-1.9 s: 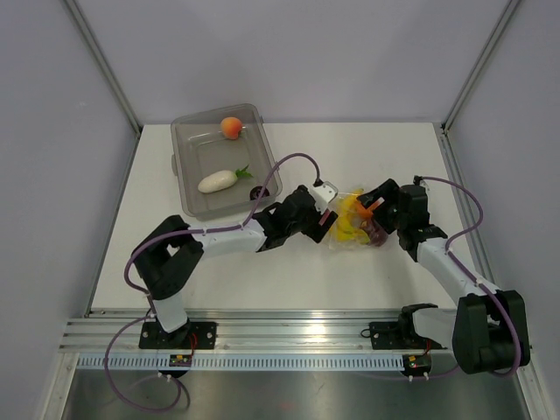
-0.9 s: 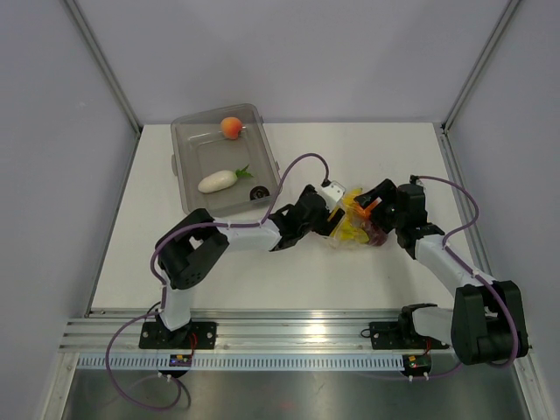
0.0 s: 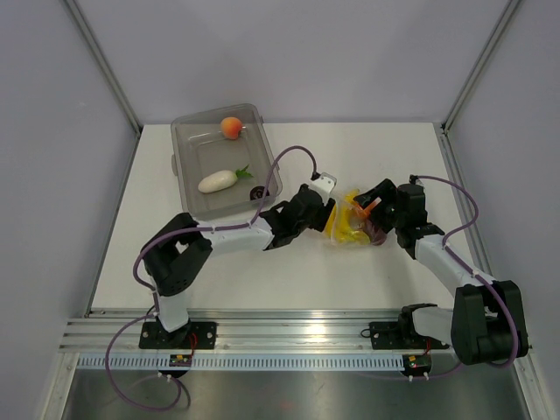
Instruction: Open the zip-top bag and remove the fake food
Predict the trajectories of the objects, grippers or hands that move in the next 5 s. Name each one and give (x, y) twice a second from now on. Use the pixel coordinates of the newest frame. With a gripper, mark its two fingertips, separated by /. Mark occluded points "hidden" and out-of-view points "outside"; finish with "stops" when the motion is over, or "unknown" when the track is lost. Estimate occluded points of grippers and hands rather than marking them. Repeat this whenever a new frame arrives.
pink toy onion: hidden (314, 209) (281, 192) (260, 187) (239, 182) hidden hidden hidden (222, 199) stops
robot's left gripper: (312, 206)/(326, 214) (305, 204)/(320, 209) (270, 189)/(285, 190) (234, 186)/(249, 182) (221, 183)/(235, 177) (219, 189)/(233, 182) (217, 192)/(235, 182) (219, 190)/(239, 180) (256, 194)/(277, 194) (278, 199)/(295, 207) (303, 207)/(318, 219)

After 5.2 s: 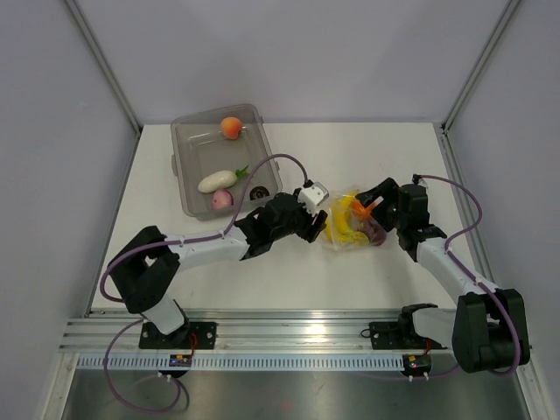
bright orange toy fruit: (362, 207) (365, 209) (363, 207) (361, 205) (358, 204) (358, 204) (360, 202) (358, 203) (352, 201) (348, 199) (346, 199)
dark red toy fruit: (373, 233) (373, 234) (374, 230) (374, 228) (372, 227) (372, 226) (373, 223) (372, 224) (369, 223) (365, 221) (364, 221)
robot's left gripper: (312, 211)/(325, 224) (317, 215)/(329, 229) (325, 218)/(338, 238) (327, 221)/(340, 244) (331, 221)/(344, 246) (335, 216)/(346, 243) (338, 217)/(348, 244) (341, 218)/(350, 246) (347, 222)/(353, 247) (348, 228)/(350, 239) (344, 223)/(349, 242)
robot's right gripper: (358, 196)/(372, 212) (366, 200)/(381, 220) (368, 200)/(384, 219) (367, 202)/(384, 221) (364, 200)/(380, 219) (360, 202)/(377, 221) (360, 198)/(378, 218) (343, 209)/(361, 228) (347, 213)/(351, 218) (351, 212)/(351, 212) (352, 212)/(352, 212)

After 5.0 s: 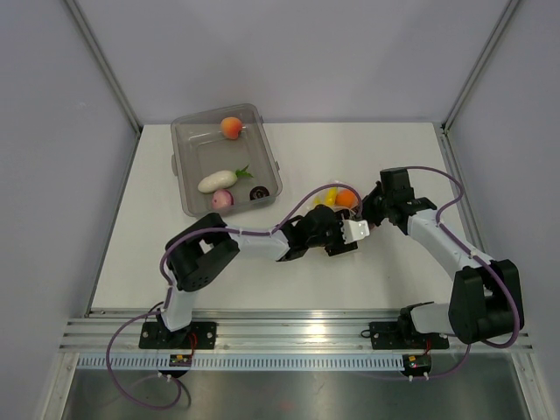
yellow toy banana bunch: (335, 216) (334, 217) (334, 217) (333, 218) (330, 220) (330, 220) (330, 221) (327, 223) (327, 225) (326, 226) (325, 220)
robot's left gripper: (345, 224)/(349, 242) (335, 216)/(341, 237) (335, 216)/(339, 237) (338, 216)/(341, 238) (343, 221)/(341, 243) (343, 223)/(341, 245) (340, 225)/(338, 246) (341, 234)/(340, 243) (341, 233)/(339, 247) (341, 242)/(341, 242) (339, 229)/(339, 230)

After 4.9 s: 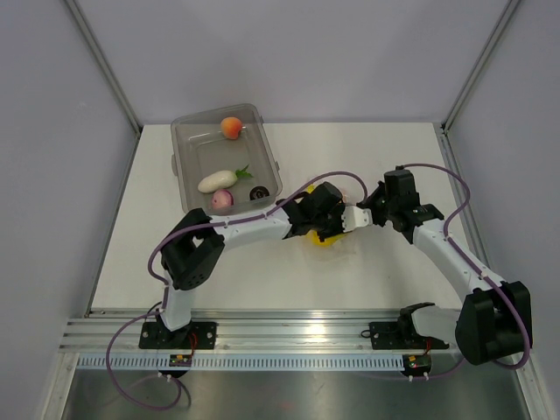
clear zip-top bag: (333, 218) (332, 210) (330, 207) (328, 202) (327, 199) (326, 198) (326, 198) (326, 198) (326, 198) (326, 200) (343, 211)
yellow toy banana bunch: (325, 220) (325, 220) (325, 221) (333, 221) (338, 211) (318, 190) (288, 180) (263, 175) (239, 170) (249, 171) (247, 163)
bright orange toy fruit: hidden (326, 191) (319, 191) (321, 191) (322, 190) (323, 191) (322, 192) (322, 192) (322, 192) (323, 196) (339, 213)
dark red toy fruit: hidden hidden hidden hidden hidden (333, 213) (333, 213) (333, 213) (333, 213) (337, 215) (356, 213)
white toy radish with leaves: (222, 180) (222, 180) (222, 180) (222, 180) (222, 180) (222, 180) hidden hidden hidden hidden (207, 166)
robot's left gripper: (339, 230)/(339, 231) (337, 219)/(338, 219) (335, 218)/(335, 218) (343, 214)/(343, 215) (346, 202)/(346, 203) (319, 173)/(319, 173) (253, 159)/(253, 159) (231, 160)/(232, 160) (228, 153)/(229, 153) (217, 157)/(239, 147) (236, 157)/(261, 148)
robot's right gripper: (356, 210)/(356, 210) (360, 208)/(360, 208) (360, 208)/(360, 208) (357, 210)/(357, 210) (355, 210)/(355, 210) (355, 210)/(355, 210) (356, 210)/(356, 210) (356, 210)/(356, 210) (355, 210)/(355, 210) (356, 210)/(356, 210) (375, 203)/(375, 203)

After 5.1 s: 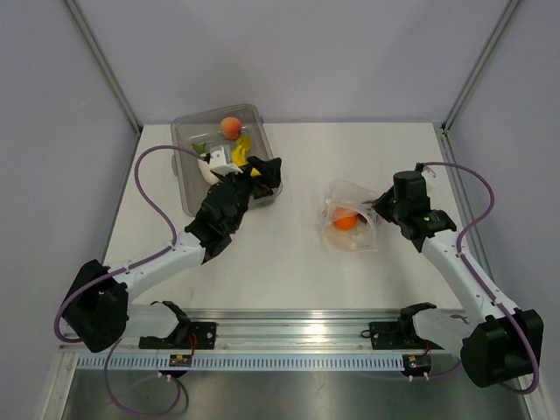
clear zip-top bag: (349, 215) (344, 218) (342, 221) (344, 225) (344, 227) (343, 227) (344, 219) (342, 209) (337, 206) (336, 207) (336, 197)
bright orange toy fruit: (345, 219) (331, 225) (331, 224) (331, 226) (330, 227) (328, 228) (326, 230) hidden (332, 214) (331, 215) (328, 208)
robot's left gripper: (252, 164)/(277, 158) (276, 198)/(302, 201) (284, 195)/(310, 207) (273, 195)/(298, 199) (252, 190)/(278, 188) (249, 191)/(275, 189) (244, 190)/(270, 186) (246, 190)/(272, 186) (261, 202)/(284, 199) (274, 209)/(295, 208) (282, 211)/(303, 211)
robot's right gripper: (375, 203)/(375, 203) (366, 202)/(369, 205) (358, 196)/(377, 207) (343, 196)/(368, 201) (320, 210)/(343, 204) (324, 219)/(342, 211) (335, 207)/(335, 207) (340, 177)/(340, 177) (328, 179)/(341, 177) (334, 179)/(360, 178) (360, 177)/(384, 183)

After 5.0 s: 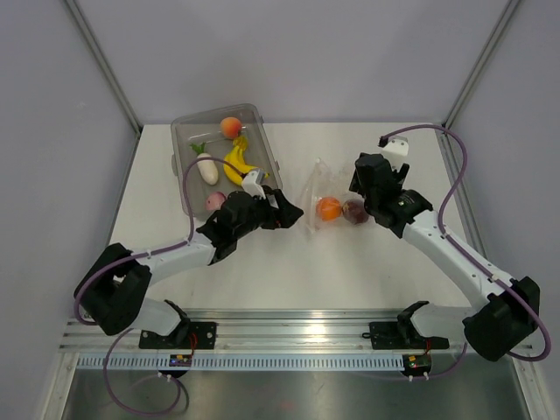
robot's left gripper: (282, 211)/(302, 211) (287, 199)/(309, 201) (285, 202)/(305, 203) (286, 199)/(306, 203) (296, 198)/(313, 203) (307, 198)/(323, 209) (312, 199)/(330, 215) (309, 196)/(328, 212) (306, 196)/(326, 211) (307, 197)/(328, 211) (310, 200)/(327, 212)
robot's right gripper: (361, 177)/(384, 183) (357, 179)/(379, 187) (360, 179)/(381, 188) (361, 179)/(381, 188) (355, 180)/(375, 189) (349, 186)/(370, 196) (341, 188)/(361, 197) (335, 189)/(353, 196) (333, 194)/(347, 197) (327, 195)/(339, 197) (328, 195)/(338, 198)

